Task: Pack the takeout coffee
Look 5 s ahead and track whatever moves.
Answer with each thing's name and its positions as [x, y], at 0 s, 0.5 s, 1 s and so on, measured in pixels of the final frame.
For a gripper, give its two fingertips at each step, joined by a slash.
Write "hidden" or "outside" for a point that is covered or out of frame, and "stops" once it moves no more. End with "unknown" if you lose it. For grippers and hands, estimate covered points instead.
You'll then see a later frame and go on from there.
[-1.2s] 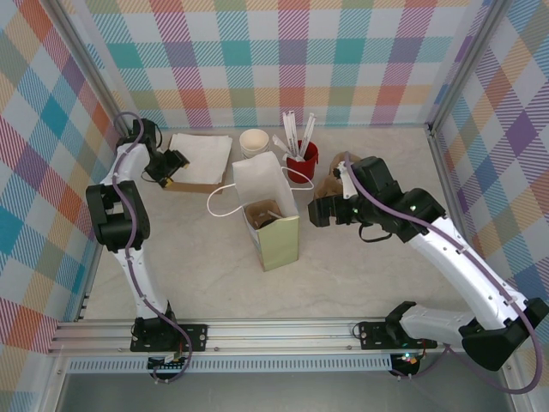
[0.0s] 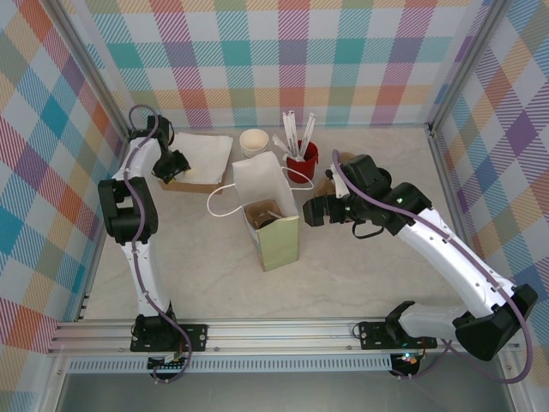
white paper napkin: [198, 159] [198, 159] [199, 156] [189, 149] [208, 147] [246, 148] [279, 152] [287, 164] [286, 165] [280, 161] [267, 161]
robot's left gripper: [176, 179]/[186, 173] [179, 178]/[183, 176] [180, 172]/[182, 171] [173, 146]/[173, 146] [175, 103]/[175, 103] [235, 118]/[235, 118] [267, 145]/[267, 145] [275, 149]/[275, 149] [275, 143]/[276, 149] [215, 155]/[239, 177] [149, 209]/[183, 206]
robot's right gripper: [308, 212]/[339, 206] [308, 212]/[339, 206] [308, 212]/[339, 206] [309, 211]/[340, 205] [318, 195]/[351, 183] [301, 171]/[325, 144] [274, 164]/[289, 129] [265, 174]/[275, 144] [274, 165]/[274, 165] [276, 153]/[276, 153] [257, 148]/[257, 148]

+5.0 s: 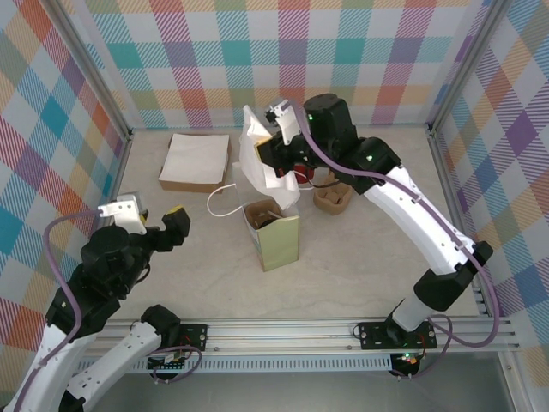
white paper napkin: [267, 161] [266, 174] [265, 187] [261, 197] stops
robot's left gripper: [150, 209]/[183, 206] [140, 214]/[174, 208] [140, 214]/[175, 208] [141, 214]/[175, 208] [141, 216]/[176, 210] [141, 217]/[176, 210] [142, 216]/[177, 210] [145, 215]/[181, 208] [152, 208]/[189, 202] [150, 221]/[181, 210] [158, 216]/[189, 209]
robot's right gripper: [257, 148]/[257, 148] [254, 165]/[254, 164] [252, 180]/[253, 180] [250, 195]/[251, 194] [246, 200]/[255, 194] [244, 194]/[260, 183] [250, 190]/[268, 177] [297, 182]/[329, 164] [359, 197]/[395, 194] [366, 214]/[397, 214] [359, 209]/[388, 207]

